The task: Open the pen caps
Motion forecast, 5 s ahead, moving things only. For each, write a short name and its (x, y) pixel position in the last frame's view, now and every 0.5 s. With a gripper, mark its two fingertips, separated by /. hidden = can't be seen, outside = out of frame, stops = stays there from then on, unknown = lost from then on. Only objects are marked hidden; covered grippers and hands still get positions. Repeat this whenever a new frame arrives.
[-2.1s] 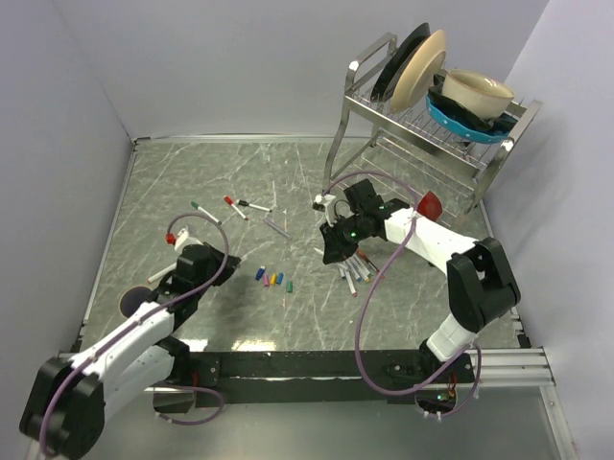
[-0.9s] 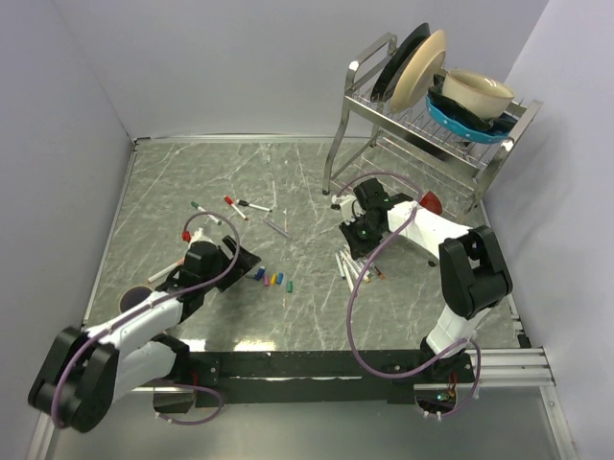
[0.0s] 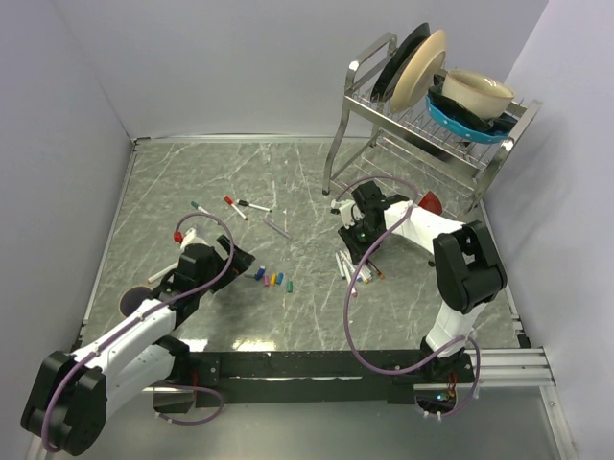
white and peach marker: (167, 269) (167, 269) (167, 269) (167, 269) (167, 269) (166, 265) (186, 248) (201, 241) (207, 238) (204, 243) (223, 243)
peach marker cap: hidden hidden (182, 261) (182, 261) (182, 261) (181, 259) (199, 255) (212, 249) (218, 246) (215, 252) (231, 256)
robot's left gripper: (230, 273)/(252, 257) (211, 265)/(231, 243) (192, 255)/(200, 239) (184, 264)/(193, 243) (170, 270)/(175, 246) (170, 267)/(171, 260) (192, 253)/(193, 251) (213, 246)/(215, 243) (201, 239)/(206, 234) (199, 236)/(201, 234) (210, 235)/(212, 233)
robot's right gripper: (354, 263)/(359, 259) (350, 257)/(358, 250) (342, 254)/(350, 244) (340, 256)/(348, 246) (340, 257)/(347, 246) (340, 257)/(347, 246) (340, 257)/(347, 246) (340, 258)/(347, 247) (340, 259)/(348, 248) (340, 259)/(347, 247) (338, 267)/(342, 253)

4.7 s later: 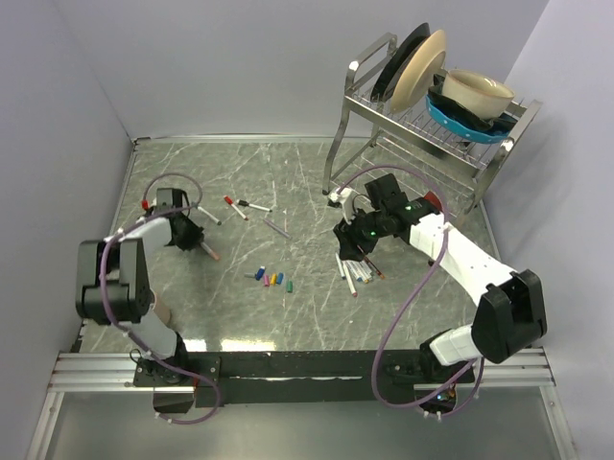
white and peach marker: (203, 245) (234, 242) (274, 260) (309, 279) (322, 288) (328, 295) (328, 303) (326, 305) (322, 294) (318, 279) (315, 266)
peach marker cap: (214, 255) (241, 257) (275, 277) (307, 298) (316, 306) (319, 311) (315, 316) (307, 310) (303, 295) (299, 275) (297, 257)
robot's left gripper: (200, 242)/(201, 240) (231, 235)/(232, 233) (285, 258)/(286, 257) (318, 274)/(320, 274) (323, 277)/(324, 277) (331, 285)/(333, 285) (333, 298)/(334, 298) (333, 300)/(334, 301) (307, 258)/(322, 264) (282, 256)/(296, 251) (291, 247)/(300, 243)
robot's right gripper: (340, 258)/(347, 246) (339, 276)/(341, 256) (346, 282)/(347, 252) (354, 282)/(354, 244) (351, 283)/(350, 245) (350, 292)/(348, 255) (342, 310)/(334, 280) (334, 302)/(333, 299) (331, 297)/(331, 296) (325, 277)/(326, 275) (320, 270)/(321, 267)

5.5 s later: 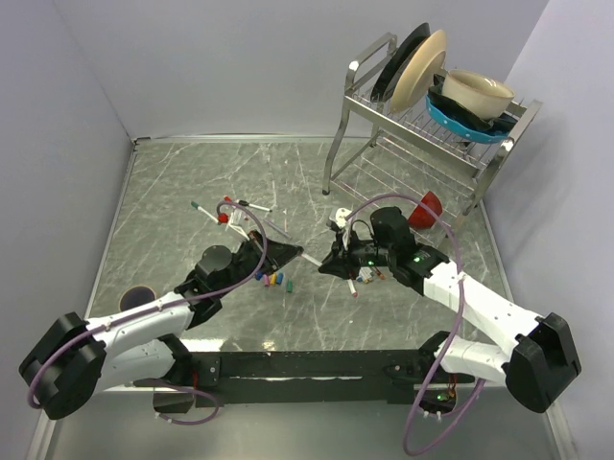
white and peach marker: (318, 264) (309, 262) (334, 255) (350, 259) (352, 262) stops
peach marker cap: (297, 251) hidden hidden hidden (242, 275) stops
white and green marker: (206, 213) (206, 213) (206, 213) (206, 213) (206, 213) (206, 213) (206, 213) (206, 213) (201, 216) (242, 225) (300, 236)
dark green marker cap: (195, 204) (195, 204) (195, 204) (195, 204) (195, 204) (195, 204) hidden hidden hidden hidden (302, 217)
robot's left gripper: (301, 248)/(301, 248) (241, 222)/(241, 221) (235, 261)/(236, 260) (236, 279)/(239, 277) (235, 283)/(244, 275) (227, 267)/(247, 250) (208, 223)/(221, 207) (203, 226)/(213, 216) (203, 226)/(205, 224) (224, 236)/(224, 236) (301, 249)/(301, 249)
robot's right gripper: (319, 267)/(320, 265) (314, 267)/(314, 265) (337, 261)/(338, 259) (356, 263)/(358, 262) (355, 265)/(360, 263) (352, 262)/(359, 257) (348, 256)/(353, 247) (348, 256)/(353, 247) (348, 257)/(353, 247) (346, 266)/(353, 244) (339, 275)/(343, 251)

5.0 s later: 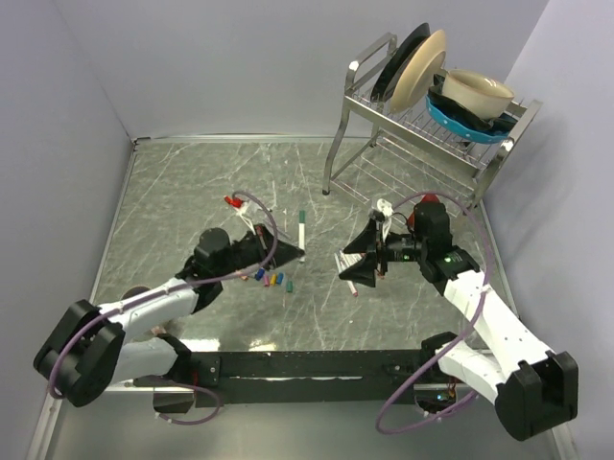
white and green marker: (301, 236) (333, 249) (341, 252) (341, 259) (342, 265) (337, 269) (336, 274) (336, 271) (336, 268) (334, 267) (326, 267)
dark green marker cap: (302, 217) (334, 229) (339, 232) (338, 238) hidden hidden hidden hidden hidden (237, 275) (237, 275)
robot's left gripper: (303, 251)/(303, 251) (336, 264)/(336, 264) (344, 266)/(344, 267) (320, 246)/(334, 256) (338, 245)/(343, 248) (327, 242)/(328, 242) (249, 220)/(249, 219) (234, 263)/(235, 262) (230, 269)/(233, 267) (230, 274)/(236, 268) (220, 268)/(241, 249)
robot's right gripper: (339, 273)/(343, 250) (335, 254)/(342, 246) (336, 249)/(336, 249) (334, 261)/(334, 260) (334, 267)/(335, 266) (326, 265)/(326, 263) (329, 270)/(329, 269) (348, 257)/(349, 256) (352, 259)/(355, 257) (351, 260)/(356, 257) (344, 260)/(352, 254)

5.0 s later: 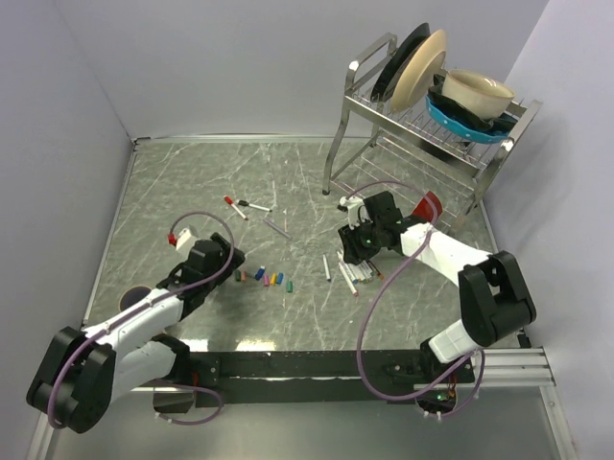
white and red marker: (236, 208) (236, 208) (236, 208) (227, 219) (249, 231) (291, 244) (317, 243) (323, 245) (326, 251) (328, 263) hidden
red marker cap: (228, 200) hidden hidden hidden hidden (288, 229) (313, 226) (319, 228) (321, 234) (322, 245) (276, 238)
robot's left gripper: (221, 270)/(241, 252) (225, 215)/(240, 201) (231, 216)/(241, 210) (233, 213)/(233, 213) (232, 235)/(232, 235) (291, 246)/(291, 246) (318, 245)/(318, 245) (330, 246)/(330, 246) (309, 233)/(323, 233) (325, 237)/(328, 237) (298, 228)/(298, 228)
robot's right gripper: (345, 260)/(353, 254) (341, 261)/(347, 251) (340, 261)/(347, 251) (340, 261)/(347, 251) (338, 263)/(343, 253) (326, 274)/(330, 262) (320, 270)/(323, 260) (322, 263)/(322, 263) (323, 272)/(323, 271) (325, 278)/(325, 278) (311, 273)/(311, 272)

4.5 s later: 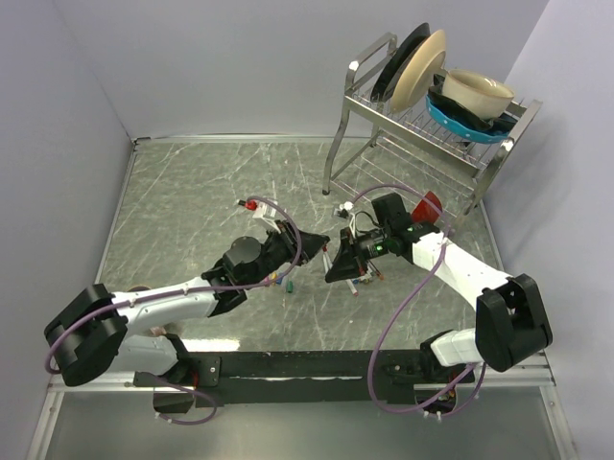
white and red marker: (328, 263) hidden hidden (326, 269) hidden (320, 294) hidden hidden hidden (309, 308) hidden
red marker cap: (324, 245) (279, 239) (233, 232) (227, 276) stops
robot's left gripper: (325, 237)/(328, 237) (299, 229)/(299, 229) (227, 224)/(227, 223) (222, 270)/(223, 270) (224, 273)/(228, 269) (224, 271)/(231, 265) (218, 267)/(234, 252) (208, 267)/(226, 251) (211, 268)/(230, 251) stops
robot's right gripper: (325, 278)/(325, 278) (311, 274)/(311, 272) (318, 284)/(318, 282) (332, 278)/(333, 277) (339, 280)/(342, 277) (336, 281)/(341, 276) (307, 334)/(306, 326) (302, 332)/(302, 327) (311, 313)/(310, 308) (309, 312)/(311, 298) (309, 317)/(311, 306)

